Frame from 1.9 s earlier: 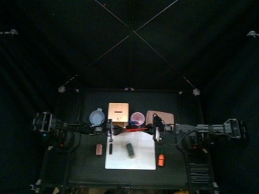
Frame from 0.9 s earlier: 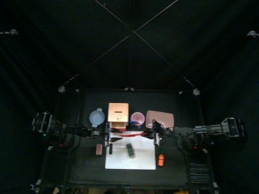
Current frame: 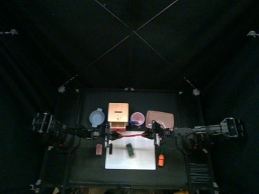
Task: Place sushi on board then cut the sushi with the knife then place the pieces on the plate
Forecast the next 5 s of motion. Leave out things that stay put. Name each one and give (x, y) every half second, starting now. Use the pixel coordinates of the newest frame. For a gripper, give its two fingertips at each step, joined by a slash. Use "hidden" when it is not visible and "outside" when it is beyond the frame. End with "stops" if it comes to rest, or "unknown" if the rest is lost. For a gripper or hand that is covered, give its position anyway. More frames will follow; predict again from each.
red plastic knife: (134, 135) (134, 144) stops
left gripper: (122, 136)/(122, 137) (123, 146)/(123, 147) stops
right gripper: (141, 134)/(141, 136) (142, 142)/(142, 143) stops

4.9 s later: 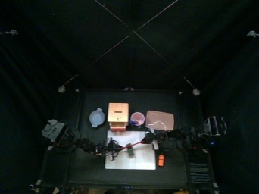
red plastic knife: (134, 144) (134, 144) (134, 145) (135, 145) (136, 146) (136, 147) (136, 148) (135, 148) (134, 145) (136, 149) (137, 151)
dark green sushi piece: (129, 145) (129, 145) (129, 145) (129, 143) (128, 141) stops
left gripper: (123, 147)/(123, 148) (124, 147)/(123, 148) (125, 147)/(124, 149) (125, 148)/(125, 149) (126, 149)/(126, 150) (127, 150)/(126, 151) (127, 150)/(126, 151) (126, 149)/(126, 150) (124, 146)/(124, 148) (126, 151)/(125, 152) (127, 153)/(126, 154)
right gripper: (140, 142)/(141, 143) (140, 142)/(141, 143) (140, 142)/(141, 143) (141, 143)/(142, 144) (142, 144)/(143, 145) (143, 145)/(144, 146) (143, 146)/(144, 147) (143, 146)/(143, 147) (141, 143)/(142, 144) (143, 147)/(143, 148) (144, 149)/(144, 150)

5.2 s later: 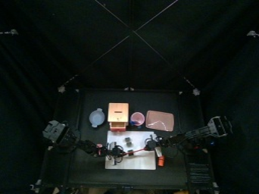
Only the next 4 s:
red plastic knife: (137, 151) (137, 151) (136, 151) (136, 151) (136, 151) (135, 152) (136, 150) (138, 146) (140, 143)
left gripper: (127, 153)/(126, 154) (127, 153)/(126, 154) (126, 153)/(126, 154) (126, 153)/(125, 154) (126, 153)/(125, 154) (126, 153)/(125, 154) (126, 149)/(126, 152) (127, 142)/(126, 148) (128, 135)/(127, 145)
right gripper: (144, 149)/(144, 150) (144, 148)/(144, 149) (143, 149)/(144, 150) (143, 149)/(143, 150) (143, 149)/(143, 151) (142, 150)/(143, 151) (143, 148)/(144, 149) (145, 145)/(145, 146) (147, 142)/(147, 143)

